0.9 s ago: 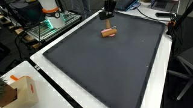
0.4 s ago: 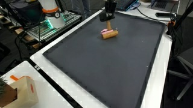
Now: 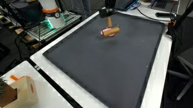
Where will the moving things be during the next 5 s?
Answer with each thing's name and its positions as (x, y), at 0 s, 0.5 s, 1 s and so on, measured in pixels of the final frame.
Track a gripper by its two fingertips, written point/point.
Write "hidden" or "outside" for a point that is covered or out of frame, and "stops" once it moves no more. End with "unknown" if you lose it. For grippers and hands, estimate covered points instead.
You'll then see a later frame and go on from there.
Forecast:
wooden hand roller: (111, 29) (112, 21) (112, 21) (118, 17) (121, 16) (122, 18) (122, 19) (121, 21) (120, 23) (121, 20) (121, 17)
gripper: (110, 15)/(108, 15) (110, 5)/(108, 6) (111, 5)/(108, 6) (118, 0)/(112, 2) (122, 0)/(116, 2) (126, 3)/(119, 5) (125, 6)/(120, 8) (125, 8)/(119, 10) (124, 9)/(119, 11) (125, 9)/(119, 10) (127, 3)/(120, 5)

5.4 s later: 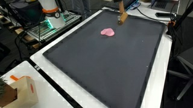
wooden hand roller: (122, 15) (114, 14) (107, 20) (103, 25) (103, 27) (103, 29) (104, 30) (104, 31) (105, 31) (106, 28) (106, 19)
gripper: outside outside (107, 5)/(104, 4) (101, 14)/(101, 11) (100, 18)/(101, 14) (99, 21)/(101, 16) (99, 23)/(101, 18) (98, 24)/(100, 19) (100, 23)/(101, 18) (102, 17)/(103, 13) (104, 6)/(103, 4)

